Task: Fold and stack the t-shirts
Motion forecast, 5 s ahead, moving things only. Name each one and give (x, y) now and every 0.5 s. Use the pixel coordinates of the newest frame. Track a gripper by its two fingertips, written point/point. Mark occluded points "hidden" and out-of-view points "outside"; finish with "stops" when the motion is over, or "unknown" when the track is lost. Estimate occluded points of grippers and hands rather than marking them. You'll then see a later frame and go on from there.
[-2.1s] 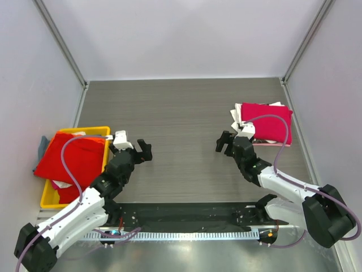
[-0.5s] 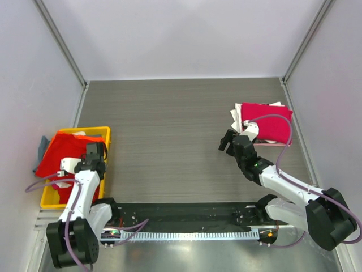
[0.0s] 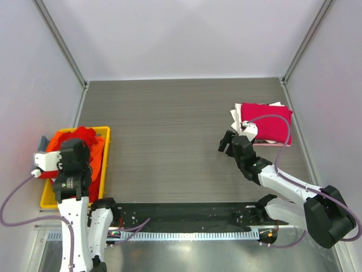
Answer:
red t-shirt: (71, 153) (111, 122) (170, 90) (160, 140) (160, 140) (160, 140) (160, 140) (160, 140) (160, 141) (174, 132) (194, 123)
robot's left gripper: (80, 149)/(80, 149) (111, 121)/(111, 121) (156, 91)/(156, 90) (153, 161)/(166, 151) (152, 141)/(168, 135) (175, 134)/(187, 134) (174, 135)/(186, 135) (176, 131)/(188, 131) (181, 137)/(181, 137) (192, 100)/(193, 100) (162, 146)/(162, 146)
robot's right gripper: (222, 141)/(237, 145) (222, 141)/(236, 145) (226, 139)/(241, 144) (228, 140)/(243, 145) (222, 145)/(232, 147) (235, 138)/(235, 138) (238, 134)/(238, 134) (243, 136)/(245, 137) (237, 133)/(241, 136) (233, 139)/(237, 141) (232, 138)/(238, 141)

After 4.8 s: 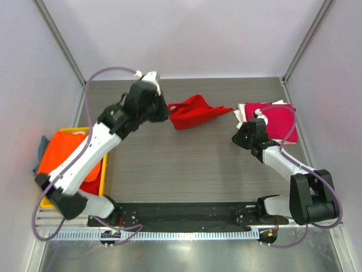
red t-shirt: (195, 113) (191, 144) (189, 146) (188, 146) (189, 147) (189, 148) (190, 149) (190, 147) (189, 145) (172, 145) (164, 128)
robot's left gripper: (171, 113)/(171, 113) (156, 175)/(166, 174) (164, 148)/(179, 149) (172, 144)/(186, 147) (184, 138)/(195, 142) (186, 141)/(198, 146) (192, 135)/(204, 139) (199, 139)/(200, 140) (175, 115)/(175, 115) (154, 114)/(154, 114) (155, 104)/(155, 104)
robot's right gripper: (233, 138)/(238, 141) (225, 136)/(234, 140) (208, 138)/(218, 140) (205, 140)/(207, 141) (210, 144)/(210, 144) (213, 144)/(213, 144) (215, 147)/(215, 147) (216, 148)/(216, 148) (214, 131)/(217, 132) (210, 137)/(218, 139) (197, 142)/(207, 143)

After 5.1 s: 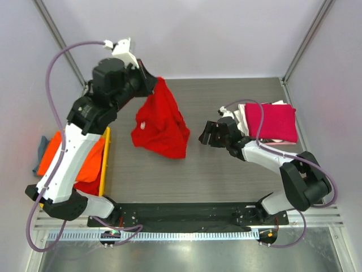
red t-shirt: (161, 124) (175, 126) (150, 153) (139, 164) (139, 164) (147, 156) (162, 140) (166, 115) (173, 139) (182, 143) (179, 123)
robot's left gripper: (158, 78)/(158, 78) (172, 77)/(172, 77) (116, 116)/(116, 116) (113, 130)/(113, 130) (110, 132)/(110, 132) (111, 132)/(111, 132) (125, 131)/(125, 131) (84, 107)/(84, 107) (66, 111)/(66, 111) (122, 73)/(122, 73) (123, 64)/(139, 52)
robot's right gripper: (200, 138)/(211, 140) (208, 131)/(220, 133) (198, 141)/(209, 142) (182, 152)/(191, 152) (186, 164)/(194, 165) (187, 168)/(187, 168) (213, 104)/(213, 104) (255, 84)/(255, 84) (299, 99)/(299, 99) (258, 80)/(258, 80) (229, 66)/(245, 76)

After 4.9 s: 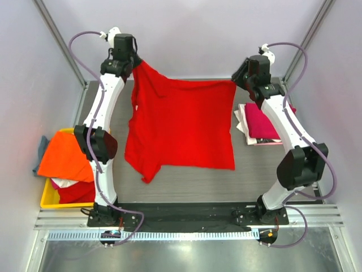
robot's left gripper: (132, 62)/(137, 58) (123, 83)/(141, 71) (117, 136)/(134, 125) (120, 157)/(136, 146) (123, 157)/(139, 146) (131, 158)/(141, 152) (137, 152)/(137, 152) (136, 138)/(136, 138) (154, 109)/(156, 107) (139, 124)/(150, 116) (137, 139)/(147, 134)
robot's right gripper: (233, 75)/(240, 79) (230, 89)/(244, 96) (192, 136)/(196, 136) (178, 150)/(180, 150) (192, 140)/(192, 140) (195, 137)/(196, 137) (192, 140)/(193, 140) (189, 142)/(190, 142) stops

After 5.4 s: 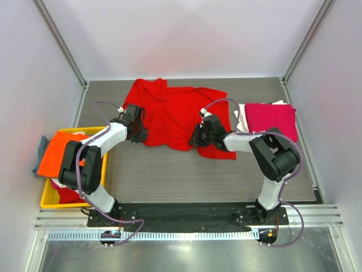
red t-shirt: (180, 117) (180, 117) (179, 119) (178, 122) stops
robot's left gripper: (145, 140)/(145, 140) (159, 146)/(159, 146) (169, 144)/(182, 146) (158, 152)/(172, 152) (144, 161)/(153, 158) (134, 159)/(143, 153) (138, 159)/(146, 153) (135, 158)/(143, 152) (137, 162)/(145, 155) (149, 165)/(155, 161) (156, 164)/(162, 161)
robot's right gripper: (189, 143)/(191, 143) (189, 143)/(191, 143) (191, 142)/(193, 143) (191, 142)/(193, 142) (186, 145)/(193, 144) (171, 168)/(178, 162) (168, 178)/(173, 168) (171, 174)/(171, 173) (170, 166)/(170, 166) (174, 165)/(174, 165) (175, 163)/(175, 163)

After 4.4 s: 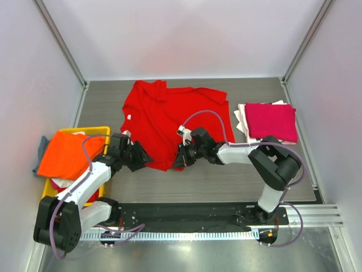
robot's left gripper: (146, 165)/(153, 160) (156, 165)/(161, 162) (160, 162)/(164, 160) (165, 160)/(165, 160) (155, 154)/(155, 154) (141, 160)/(141, 160) (135, 156)/(135, 156) (128, 154)/(128, 154) (119, 152)/(119, 152) (118, 154)/(118, 154) (131, 159)/(131, 159)
robot's right gripper: (173, 166)/(174, 166) (175, 163)/(175, 163) (176, 163)/(176, 163) (176, 162)/(176, 162) (178, 160)/(185, 158) (216, 143)/(224, 146) (235, 151)/(243, 155) (235, 157)/(241, 161) (238, 157)/(238, 157) (243, 160)/(243, 160) (247, 162)/(247, 162)

